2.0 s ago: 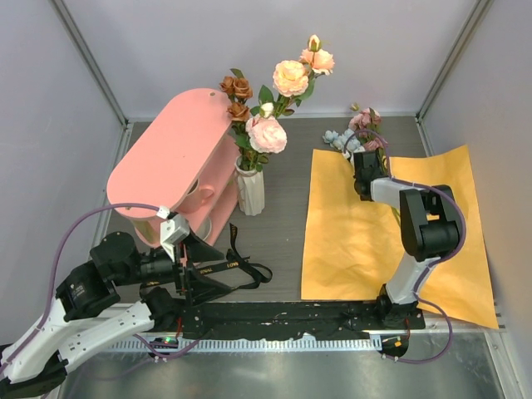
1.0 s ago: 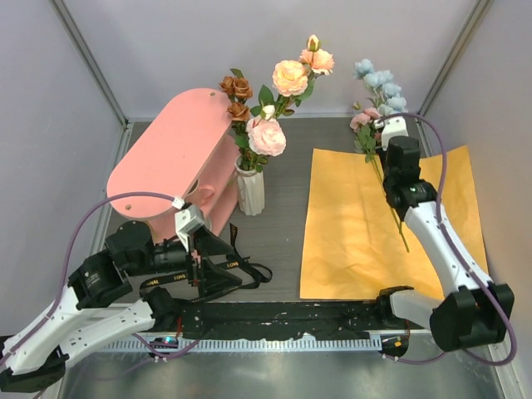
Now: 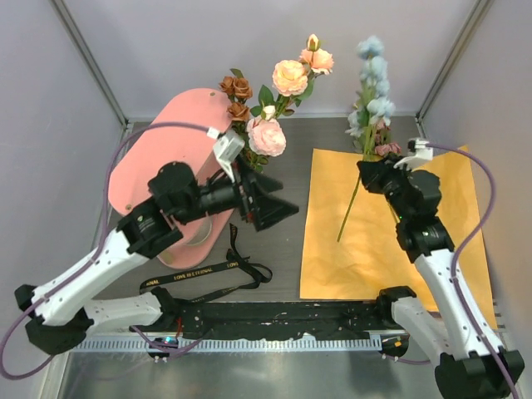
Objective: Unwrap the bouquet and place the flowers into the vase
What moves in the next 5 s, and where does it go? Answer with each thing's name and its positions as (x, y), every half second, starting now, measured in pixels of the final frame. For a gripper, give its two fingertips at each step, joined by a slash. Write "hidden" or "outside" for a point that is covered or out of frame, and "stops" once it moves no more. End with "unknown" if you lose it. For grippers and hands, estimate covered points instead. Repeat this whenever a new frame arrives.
blue flower stem: (368, 116) (381, 102) (385, 102) (388, 106) (268, 112) (158, 114) (209, 80) (227, 71) (239, 79) (248, 93) (248, 112)
robot's left gripper: (282, 185)/(298, 207) (349, 133)/(364, 151) (367, 140)/(377, 159) (370, 158)/(372, 179) (341, 170)/(342, 173) (203, 146)/(206, 147) (233, 105)/(237, 106) (227, 84)/(231, 84) (237, 86)/(241, 87) (243, 115)/(246, 115) (230, 127)/(245, 127)
robot's right gripper: (360, 163)/(362, 163) (369, 161)/(371, 160) (354, 173)/(355, 171) (342, 177)/(343, 175) (330, 193)/(340, 173) (334, 183)/(351, 171) (342, 184)/(362, 175) stops

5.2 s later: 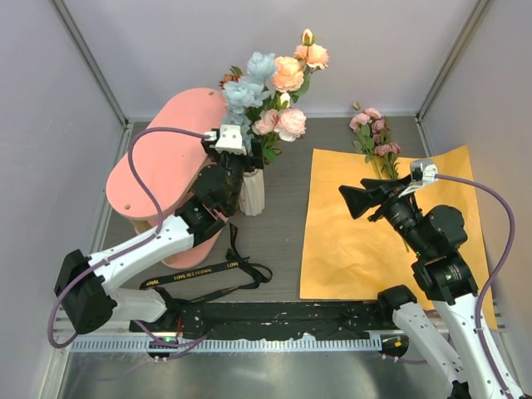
blue flower stem: (249, 118) (253, 134) stops
pink peony stem with bud: (377, 162) (377, 162) (377, 162) (377, 162) (377, 162) (377, 162) (354, 151) (358, 128) (344, 132) (304, 122) (283, 119)
robot's left gripper: (225, 132)/(256, 134) (198, 154)/(228, 158) (216, 189)/(236, 206) (223, 216)/(237, 245) (220, 221)/(233, 253) (223, 222)/(235, 254) (226, 218)/(240, 245) (241, 208)/(257, 222) (278, 182)/(286, 196) (308, 174)/(310, 195) (315, 180)/(315, 185)
robot's right gripper: (341, 186)/(361, 179) (336, 189)/(358, 185) (338, 200)/(361, 198) (364, 189)/(382, 183) (376, 181)/(385, 177) (384, 179)/(386, 178) (366, 166)/(367, 166) (344, 181)/(344, 181) (350, 160)/(350, 160) (323, 193)/(323, 192) (305, 212)/(305, 212)

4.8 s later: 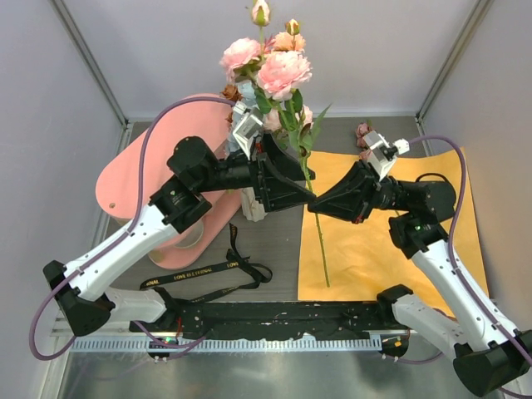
pink peony stem with bud: (284, 116) (283, 121) (218, 120) (174, 104) (164, 73) (157, 67) (163, 73) (183, 88) (209, 108) (216, 124) (211, 136)
robot's left gripper: (314, 175)/(315, 195) (314, 185)/(314, 186) (250, 201)/(251, 202) (223, 145)/(224, 146) (205, 101)/(206, 101) (206, 95)/(207, 96) (206, 100)/(208, 100) (219, 114)/(221, 114) (234, 136)/(235, 136) (238, 150)/(239, 150) (234, 159)/(243, 160)
robot's right gripper: (310, 206)/(310, 206) (304, 215)/(302, 206) (312, 196)/(326, 184) (315, 199)/(331, 189) (318, 200)/(336, 191) (319, 200)/(336, 192) (319, 200)/(336, 191) (319, 200)/(336, 191) (319, 202)/(337, 193) (318, 205)/(336, 196) (318, 206)/(335, 198)

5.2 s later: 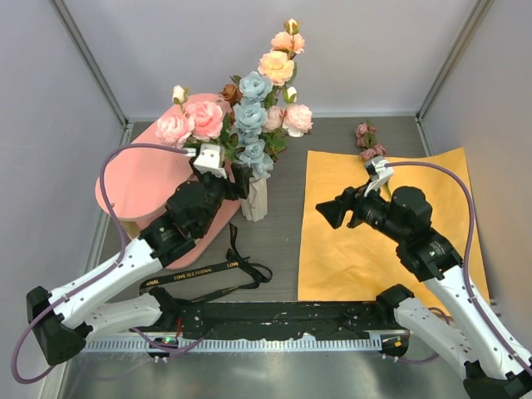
mauve rose stem: (379, 165) (379, 165) (380, 165) (381, 165) (382, 165) (384, 154) (389, 115) (358, 157) (339, 170) (344, 170) (318, 156)
robot's left gripper: (223, 162)/(248, 166) (226, 192)/(252, 207) (231, 229)/(246, 253) (231, 236)/(244, 263) (237, 241)/(248, 268) (242, 238)/(253, 264) (270, 222)/(280, 235) (315, 226)/(326, 240) (332, 186)/(350, 197) (344, 189)/(347, 191) (322, 184)/(322, 184)
robot's right gripper: (318, 206)/(335, 198) (318, 207)/(338, 201) (333, 213)/(358, 204) (373, 184)/(396, 179) (374, 174)/(389, 173) (378, 155)/(379, 155) (380, 134)/(382, 134) (350, 188)/(351, 187) (339, 203)/(340, 202) (338, 207)/(339, 206) (342, 204)/(357, 189)

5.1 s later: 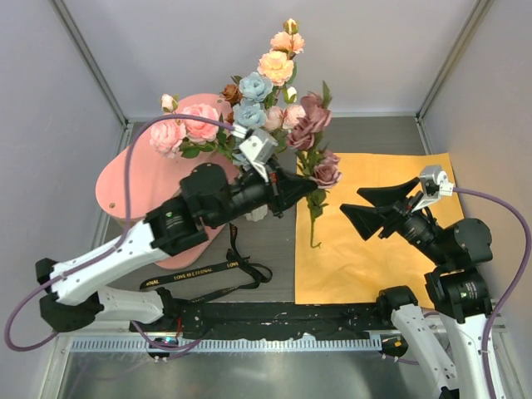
mauve rose stem: (315, 154) (229, 121) (226, 105) (223, 89) (223, 88) (224, 92) (224, 94) (224, 96) (224, 101) (224, 101) (210, 86)
robot's left gripper: (314, 182)/(315, 182) (239, 152)/(240, 152) (243, 131)/(244, 132) (230, 119)/(232, 119) (238, 116)/(239, 116) (233, 115)/(234, 115) (228, 117)/(229, 117) (223, 111)/(224, 111) (231, 120)/(232, 120) (227, 118)/(228, 118) (219, 110)/(220, 110)

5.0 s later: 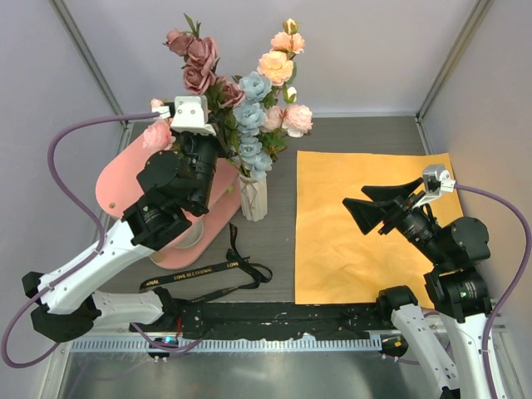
pink peony stem with bud: (199, 145) (199, 145) (200, 145) (200, 145) (200, 145) (200, 145) (200, 145) (198, 141) (193, 136) stops
mauve rose stem: (212, 87) (196, 77) (203, 80) (211, 82) (219, 85) (216, 81) (214, 84) (221, 96) (227, 113) (234, 113) (240, 114)
robot's left gripper: (219, 109)/(220, 109) (207, 105)/(208, 105) (197, 106)/(198, 106) (226, 113)/(227, 113) (231, 113)/(232, 113) (226, 105)/(227, 105) (225, 107)/(226, 107) (231, 118)/(232, 118) (234, 128)/(235, 128) (240, 132)/(241, 133) (245, 131)/(246, 132)

